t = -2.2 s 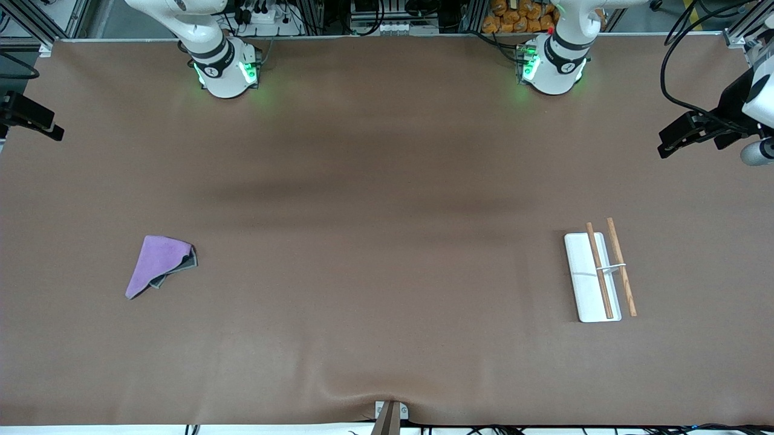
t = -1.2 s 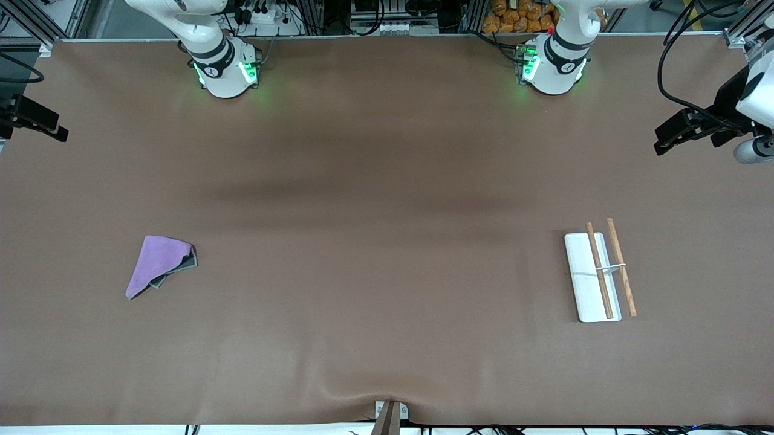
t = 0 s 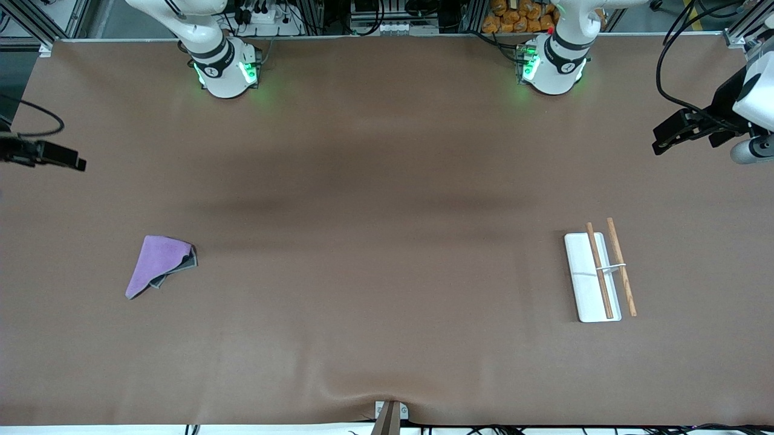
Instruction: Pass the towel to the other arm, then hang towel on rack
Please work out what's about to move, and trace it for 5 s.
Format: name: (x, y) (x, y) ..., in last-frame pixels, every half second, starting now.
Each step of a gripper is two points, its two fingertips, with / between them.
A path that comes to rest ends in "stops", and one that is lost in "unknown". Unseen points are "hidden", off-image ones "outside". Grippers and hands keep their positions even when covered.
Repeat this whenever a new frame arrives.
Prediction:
purple towel: (158, 262) (158, 262) (158, 262) (158, 262) (158, 262) (158, 262) (157, 262) (154, 264) (185, 256) (264, 239) (349, 221)
robot's left gripper: (656, 151)/(708, 144) (656, 151)/(708, 144) (655, 152)/(706, 145) (655, 152)/(706, 145) (654, 152)/(705, 145) (654, 152)/(706, 145) (654, 152)/(706, 145) (654, 152)/(706, 145) (652, 152)/(703, 146) (623, 169)/(670, 160) (578, 198)/(620, 186)
robot's right gripper: (36, 161)/(82, 165) (30, 217)/(71, 226) (76, 251)/(111, 259) (102, 260)/(133, 266) (127, 260)/(155, 265) (134, 255)/(160, 262) (145, 259)/(155, 261) (148, 264)/(150, 265) (168, 255)/(171, 254) (257, 243)/(260, 243) (352, 214)/(355, 213)

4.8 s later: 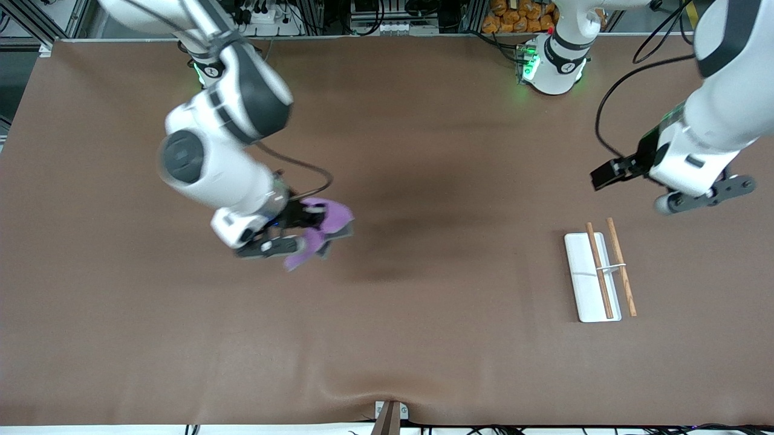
purple towel: (318, 228) (396, 210) (423, 209) (426, 211) (426, 211) (427, 211) (427, 210) (429, 210) (512, 243) (514, 219) (528, 213)
robot's left gripper: (596, 186)/(640, 174) (548, 220)/(584, 209) (496, 238)/(522, 220) (462, 246)/(481, 223) (445, 239)/(461, 217) (438, 229)/(449, 214) (443, 221)/(444, 219) (448, 223)/(448, 222) (502, 224)/(502, 223) (543, 210)/(544, 209) (554, 209)/(555, 208)
robot's right gripper: (316, 226)/(319, 226) (394, 202)/(397, 202) (420, 206)/(423, 207) (422, 209)/(426, 210) (423, 209)/(426, 210) (423, 209)/(426, 209) (424, 208)/(427, 209) (424, 209)/(427, 209) (417, 210)/(432, 211) (403, 207)/(439, 210) (357, 221)/(394, 218)

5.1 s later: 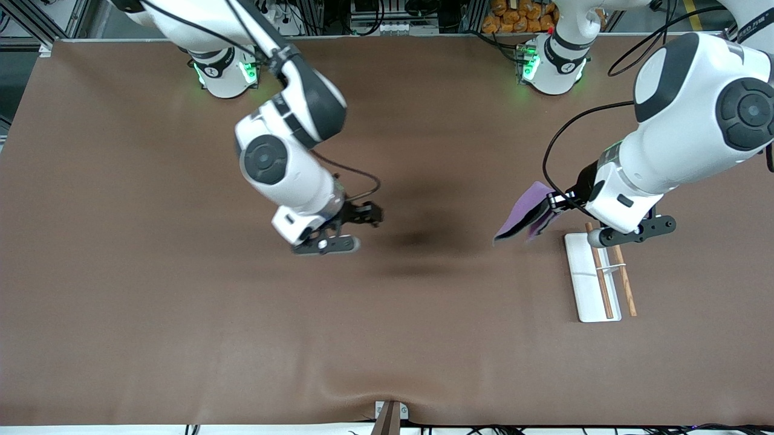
purple towel: (531, 211) (572, 228) (623, 228) (632, 230) (641, 233) (647, 232) (641, 233) (626, 247) (613, 260) (604, 264) (602, 263)
robot's left gripper: (555, 209)/(556, 209) (590, 219)/(591, 219) (645, 221)/(646, 221) (663, 224)/(664, 224) (669, 225)/(670, 225) (678, 223)/(679, 222) (669, 226)/(670, 226) (654, 245)/(655, 244) (642, 263)/(643, 263) (624, 272)/(624, 272) (625, 273)/(627, 273)
robot's right gripper: (338, 227)/(375, 224) (284, 247)/(321, 241) (209, 250)/(248, 243) (152, 226)/(195, 220) (89, 190)/(137, 185) (42, 162)/(94, 159) (13, 133)/(64, 136) (13, 133)/(63, 138) stops

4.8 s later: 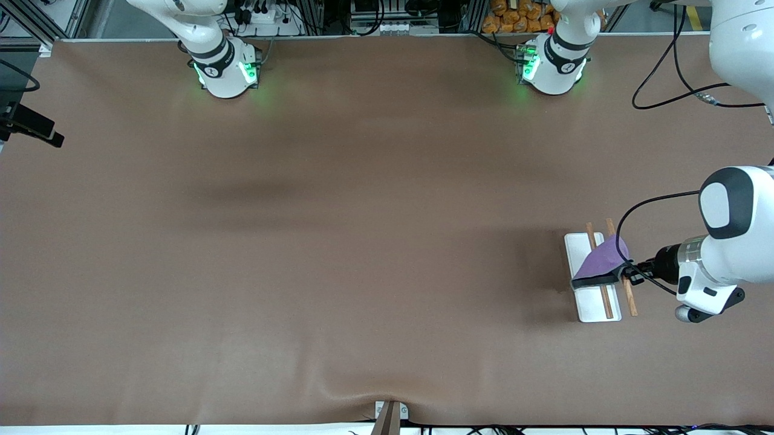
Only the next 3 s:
robot's left gripper: (625, 273)/(626, 273) (624, 278)/(636, 273) (644, 282)/(678, 268) (668, 248)/(708, 237) (682, 188)/(729, 179) (660, 154)/(710, 149) (647, 144)/(696, 139)

